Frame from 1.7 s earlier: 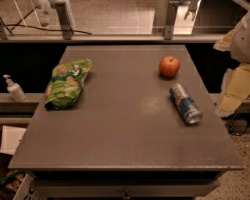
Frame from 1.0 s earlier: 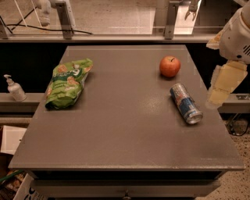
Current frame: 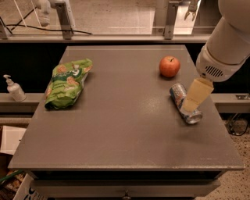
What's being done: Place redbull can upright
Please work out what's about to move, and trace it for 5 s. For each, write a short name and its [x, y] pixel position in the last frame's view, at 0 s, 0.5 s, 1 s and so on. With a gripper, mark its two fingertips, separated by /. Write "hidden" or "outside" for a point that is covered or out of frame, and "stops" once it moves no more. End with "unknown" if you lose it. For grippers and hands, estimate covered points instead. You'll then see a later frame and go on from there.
blue and silver Red Bull can: [186, 104] [186, 104] [186, 104] [186, 104] [186, 104] [186, 104] [186, 104] [186, 104] [186, 104] [182, 104] [179, 100]
robot gripper with yellow fingers: [184, 112]/[199, 64] [173, 109]/[198, 65] [169, 107]/[198, 65] [165, 103]/[197, 65] [158, 96]/[199, 69] [155, 94]/[203, 75] [156, 96]/[207, 80] [157, 99]/[207, 86] [156, 104]/[205, 91] [164, 106]/[192, 95] [165, 99]/[185, 91]

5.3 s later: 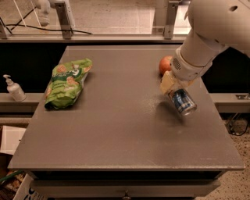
blue and silver Red Bull can: [179, 95] [174, 83] [175, 71] [180, 67] [181, 64] [184, 68] [184, 76] [177, 80] [175, 82] [175, 83] [178, 88]
robot gripper with yellow fingers: [164, 92]/[183, 85] [159, 80]/[175, 73] [161, 69]/[173, 62] [166, 64]/[176, 57] [168, 61]/[178, 54] [171, 66]/[179, 58] [172, 72]/[178, 63] [168, 76]/[173, 67] [168, 79]/[170, 69] [169, 81]/[168, 71] [173, 90]/[169, 77]

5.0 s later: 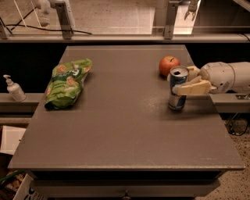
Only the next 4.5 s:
blue and silver Red Bull can: [178, 88] [180, 88] [184, 89] [187, 93] [186, 92] [184, 91] [181, 88] [183, 89] stops
robot gripper with yellow fingers: [173, 90]/[169, 77] [175, 90]/[170, 77] [179, 91]/[174, 78] [183, 94]/[177, 81] [182, 93]/[176, 81] [179, 92]/[174, 79] [177, 90]/[171, 76] [191, 102]/[172, 69] [193, 105]/[170, 66] [207, 107]/[181, 62]

